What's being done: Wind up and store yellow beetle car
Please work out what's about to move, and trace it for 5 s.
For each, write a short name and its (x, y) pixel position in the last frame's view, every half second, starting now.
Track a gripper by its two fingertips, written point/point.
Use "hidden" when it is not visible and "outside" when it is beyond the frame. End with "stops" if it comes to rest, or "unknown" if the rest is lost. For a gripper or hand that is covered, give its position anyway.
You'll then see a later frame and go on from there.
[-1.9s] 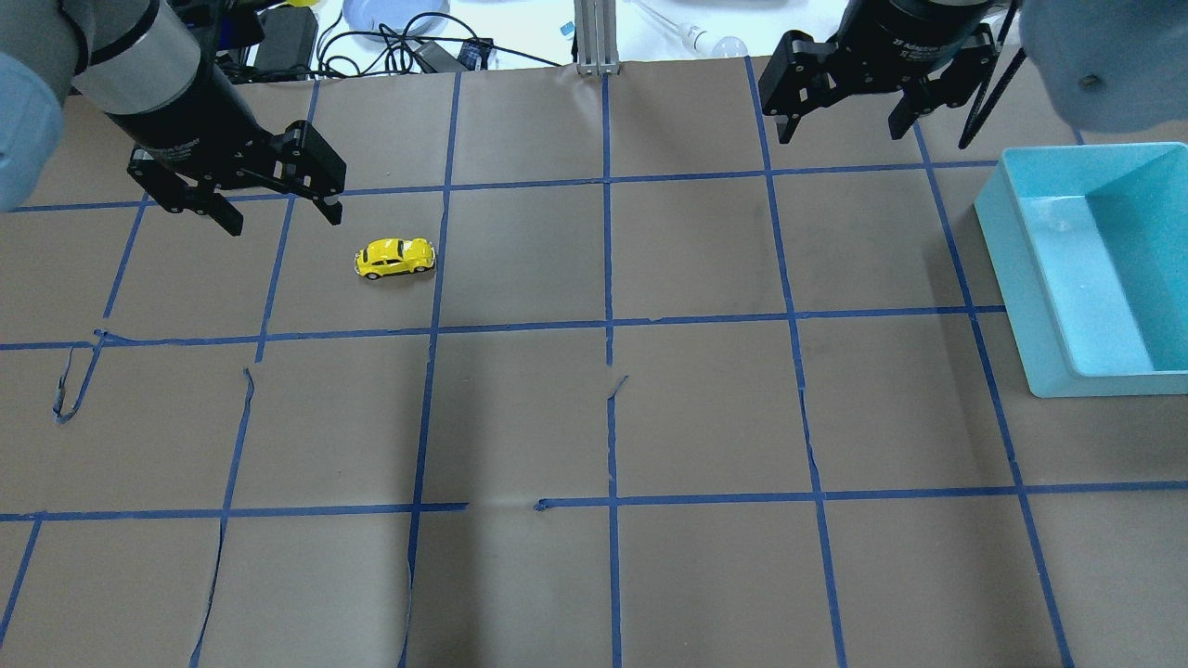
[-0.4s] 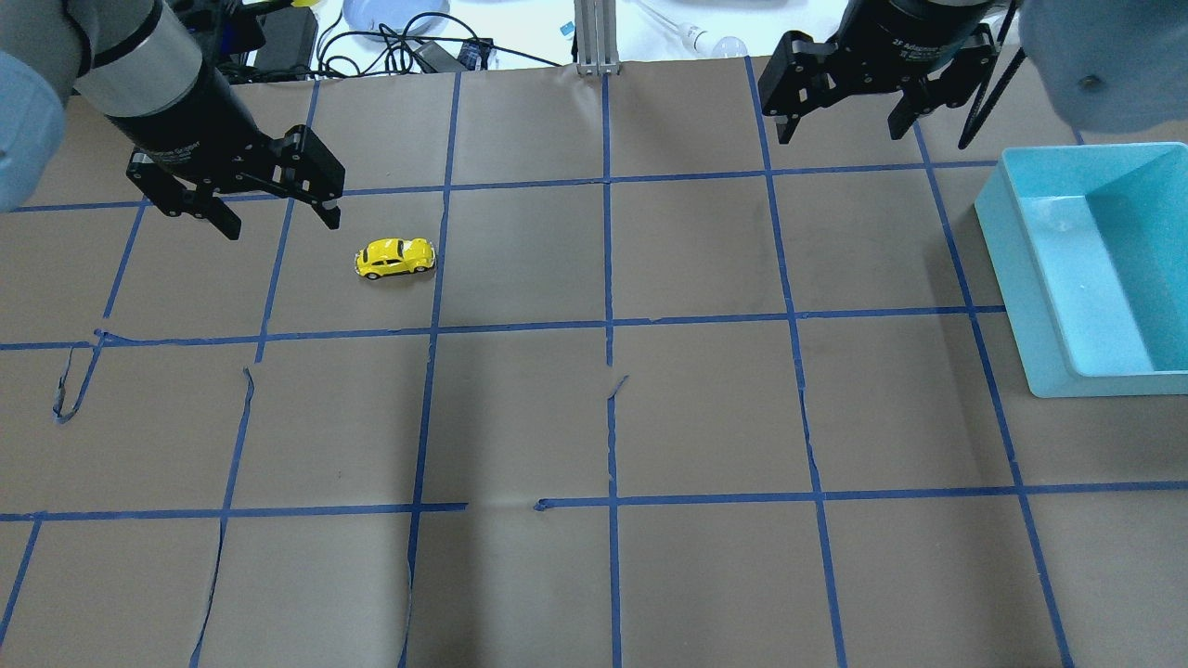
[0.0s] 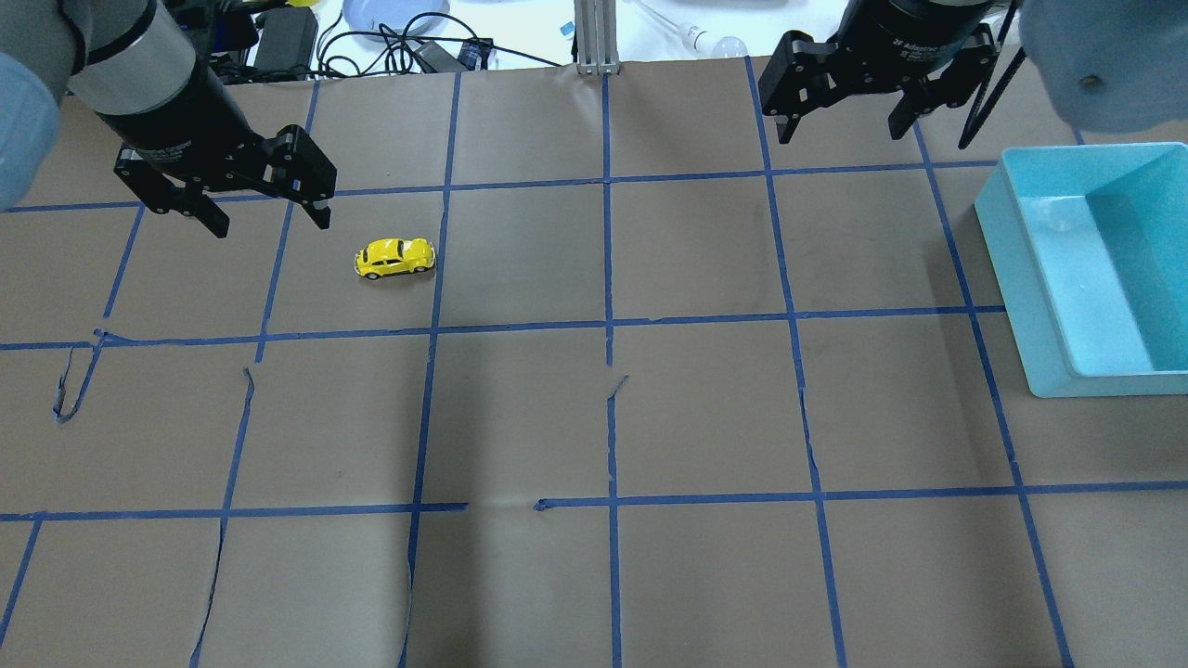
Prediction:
robot's left gripper: (231, 231)/(323, 221) (229, 229)/(322, 218) (230, 232)/(322, 221) (231, 237)/(323, 226) (232, 238)/(324, 228) (232, 239)/(325, 228) (232, 244)/(324, 233) (243, 251)/(332, 233) (264, 274)/(334, 225) (306, 282)/(344, 222) (341, 259)/(362, 201)

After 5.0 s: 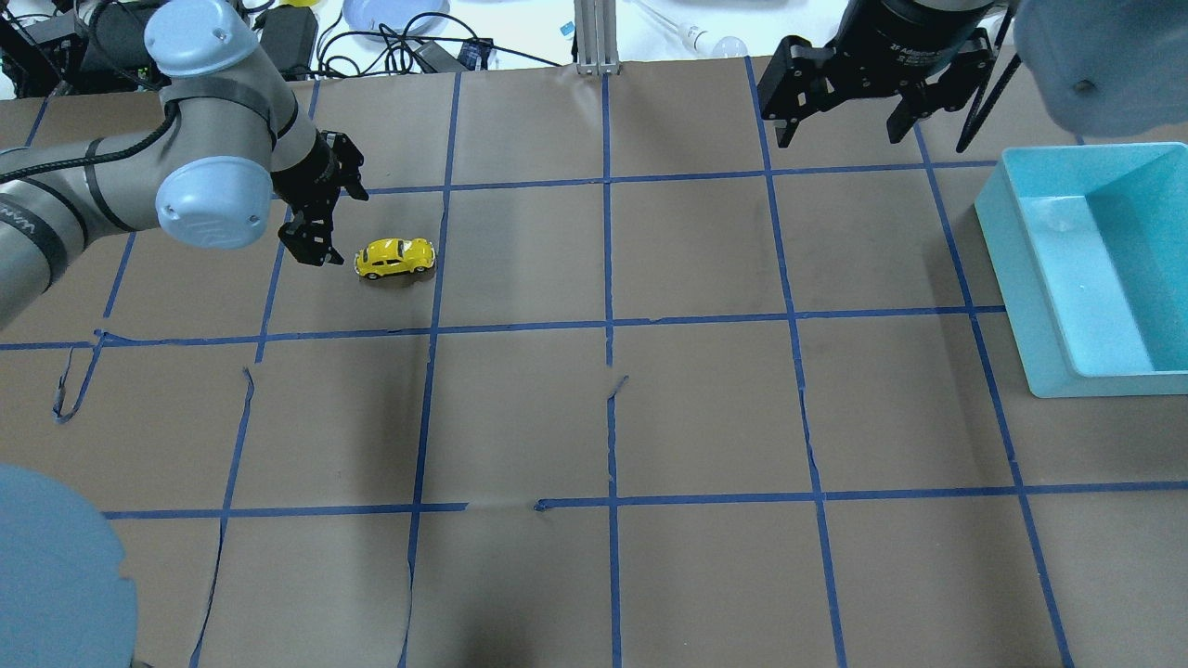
yellow beetle toy car: (395, 258) (395, 258) (395, 258) (396, 255) (397, 253) (398, 250) (421, 242) (444, 252) (451, 258) (436, 257) (415, 257)
robot's left gripper: (339, 260)/(361, 201) (366, 256)/(381, 200) (380, 271)/(389, 218) (384, 280)/(390, 227) (390, 280)/(392, 238) (392, 267)/(393, 242) (416, 259)/(417, 233) (450, 270)/(453, 244) (447, 275)/(452, 250) (430, 274)/(434, 248) (410, 274)/(415, 249)

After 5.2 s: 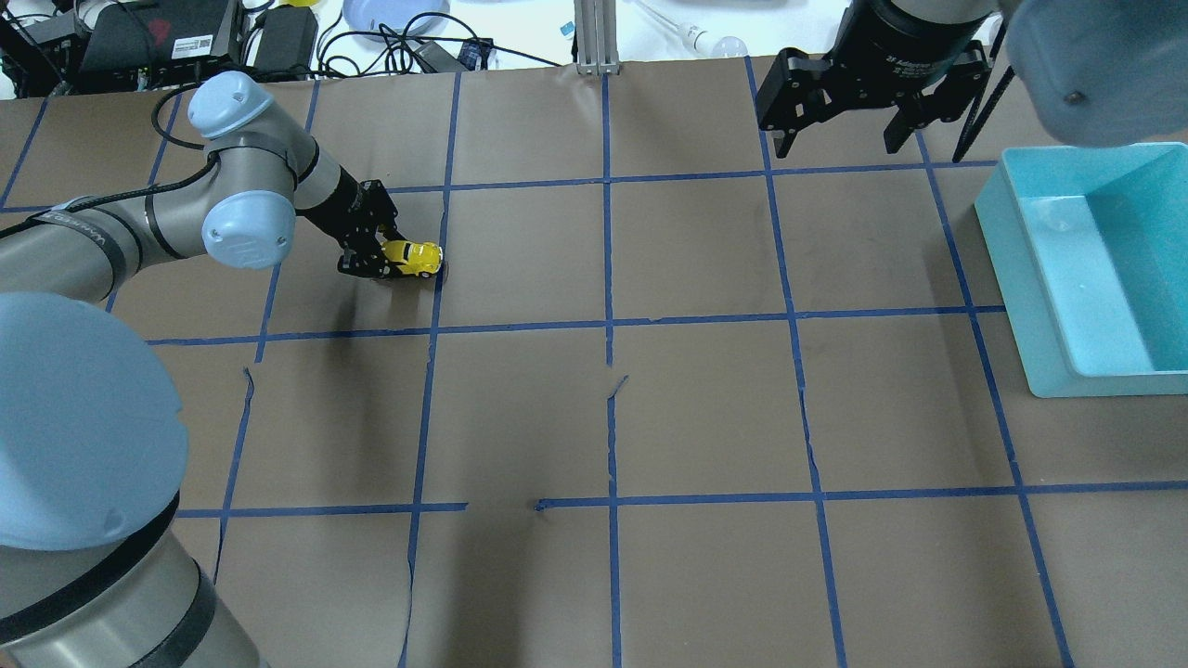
yellow beetle toy car: (405, 258) (391, 260) (378, 261) (367, 262) (375, 263) (439, 268) (591, 278) (742, 287) (872, 294) (943, 297) (950, 297)
robot's left gripper: (400, 275)/(405, 250) (383, 277)/(389, 252) (370, 278)/(376, 253) (359, 281)/(366, 256) (358, 284)/(367, 252) (356, 270)/(366, 233) (334, 241)/(353, 202) (251, 215)/(316, 178) (246, 196)/(330, 167) (229, 206)/(320, 188) (261, 215)/(353, 206)

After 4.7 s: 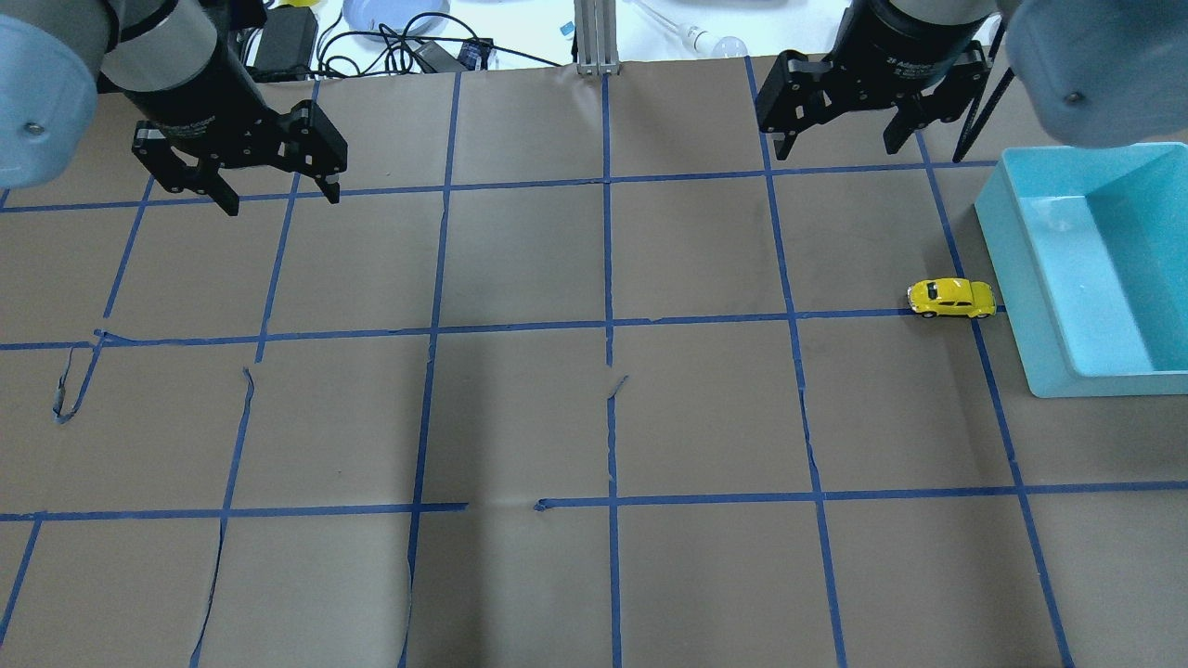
yellow beetle toy car: (950, 297) (950, 297) hidden hidden hidden (950, 297) (950, 297) (950, 294) (944, 266) (952, 244) (1032, 251)
robot's left gripper: (241, 209)/(333, 195) (264, 222)/(357, 213) (265, 234)/(358, 226) (264, 236)/(358, 228) (261, 241)/(355, 233) (260, 240)/(353, 231) (266, 248)/(359, 240) (263, 243)/(357, 236) (259, 243)/(353, 241) (253, 242)/(348, 239) (248, 242)/(342, 239)
robot's right gripper: (785, 149)/(888, 145) (790, 202)/(883, 178) (818, 285)/(888, 243) (821, 336)/(865, 281) (918, 328)/(925, 263) (976, 312)/(969, 251) (979, 320)/(971, 262) (980, 327)/(970, 277) (968, 307)/(962, 278) (971, 246)/(963, 215) (1096, 231)/(1088, 199)

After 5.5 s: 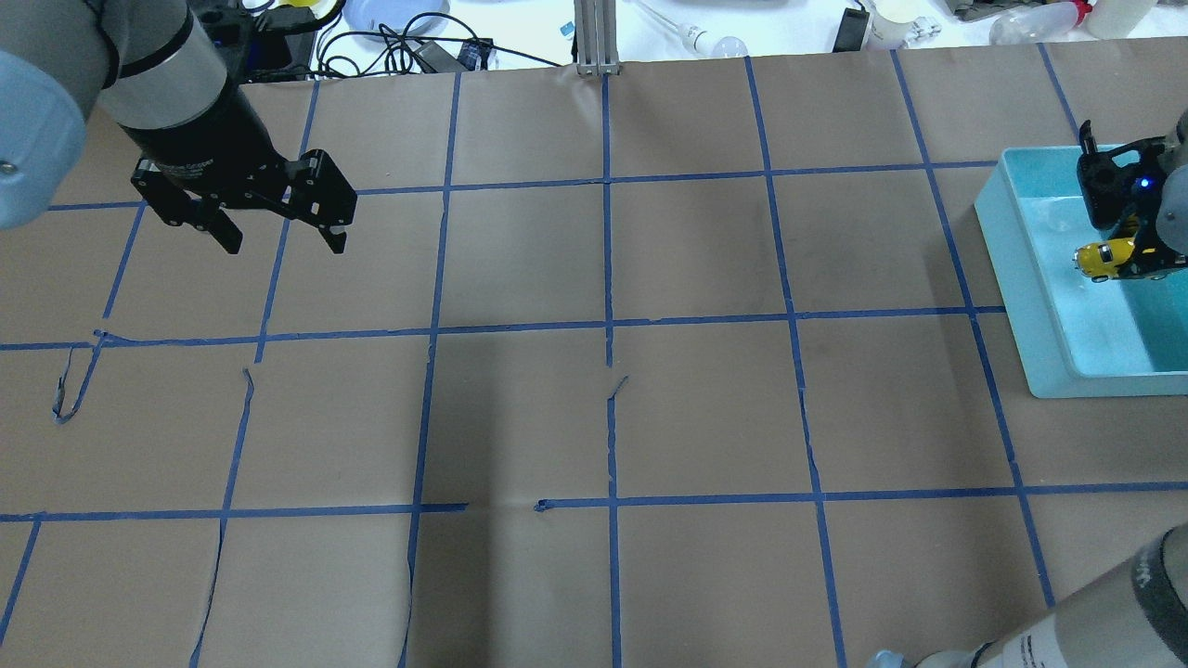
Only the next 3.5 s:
yellow beetle toy car: (1116, 258) (1102, 285) (1096, 296) stops
robot's right gripper: (1160, 272)/(1152, 242) (1142, 301)/(1134, 272) (1158, 298)/(1151, 238) (1144, 245)/(1161, 174) (1061, 191)/(1122, 130) (898, 174)/(986, 127) (840, 177)/(942, 152) (805, 172)/(912, 160)

